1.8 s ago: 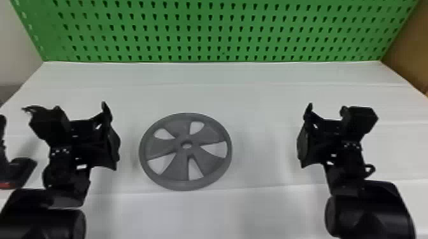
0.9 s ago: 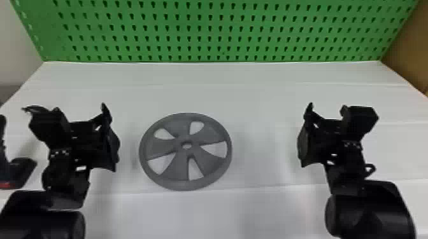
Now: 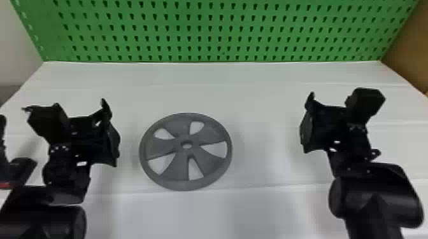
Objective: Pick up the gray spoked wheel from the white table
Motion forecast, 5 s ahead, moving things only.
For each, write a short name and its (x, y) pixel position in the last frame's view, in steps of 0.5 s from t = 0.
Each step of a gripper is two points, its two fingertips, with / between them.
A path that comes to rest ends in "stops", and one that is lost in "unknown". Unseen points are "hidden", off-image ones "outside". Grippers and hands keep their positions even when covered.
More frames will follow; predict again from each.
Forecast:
robot's left gripper: (63, 105)/(105, 102) (67, 103)/(109, 101) (67, 103)/(109, 100) (70, 100)/(112, 98) (75, 98)/(116, 98) (81, 101)/(121, 101) (88, 104)/(127, 106) (86, 106)/(125, 107) (86, 106)/(125, 107) (85, 107)/(124, 108) (83, 107)/(122, 107)
robot's right gripper: (313, 94)/(347, 98) (300, 86)/(332, 89) (291, 86)/(322, 85) (278, 102)/(307, 99) (280, 118)/(308, 113) (283, 127)/(311, 122) (283, 133)/(310, 127) (278, 137)/(304, 130) (267, 143)/(293, 137) (251, 139)/(276, 129) (238, 152)/(259, 136)

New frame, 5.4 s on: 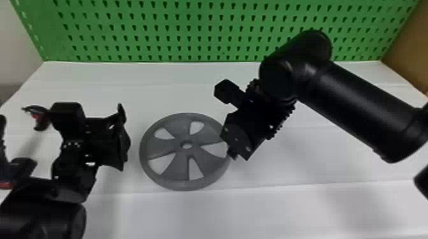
robot's right gripper: (232, 158)/(251, 139) (231, 166)/(250, 147) (231, 165)/(249, 146) (228, 165)/(247, 148) (223, 154)/(244, 140) (225, 142)/(248, 129) (217, 143)/(244, 133) (209, 138)/(238, 135) (213, 142)/(243, 141) (213, 138)/(243, 139) (215, 141)/(244, 143)

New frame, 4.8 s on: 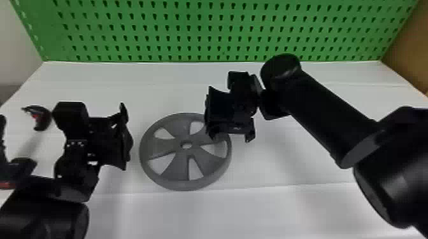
gray spoked wheel: (186, 150) (186, 150) (186, 150) (186, 150) (186, 150) (187, 152) (186, 152) (188, 151) (200, 136) (207, 104) (211, 78)
robot's left gripper: (85, 105)/(124, 106) (86, 104)/(125, 104) (87, 103)/(126, 104) (87, 103)/(126, 104) (88, 103)/(127, 104) (88, 103)/(127, 104) (89, 103)/(128, 104) (89, 103)/(128, 104) (86, 105)/(126, 105) (80, 106)/(120, 106) (76, 106)/(116, 106)
robot's right gripper: (215, 139)/(244, 140) (212, 145)/(240, 148) (217, 148)/(245, 148) (216, 148)/(244, 149) (219, 149)/(240, 150) (225, 152)/(235, 153) (229, 153)/(232, 153) (229, 152)/(232, 152) (242, 142)/(245, 142) (246, 105)/(249, 105) (250, 81)/(253, 81)

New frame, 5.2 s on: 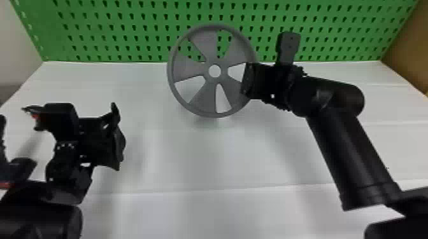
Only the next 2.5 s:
gray spoked wheel: (213, 71) (224, 70) (228, 77) (230, 84) (228, 89) (224, 93)
robot's left gripper: (75, 106)/(115, 106) (75, 105)/(116, 104) (76, 104)/(117, 103) (80, 104)/(121, 103) (82, 101)/(123, 102) (78, 98)/(120, 98)
robot's right gripper: (253, 77)/(256, 78) (265, 75)/(268, 75) (273, 85)/(276, 85) (275, 88)/(279, 88) (272, 93)/(276, 93) (267, 95)/(271, 95)

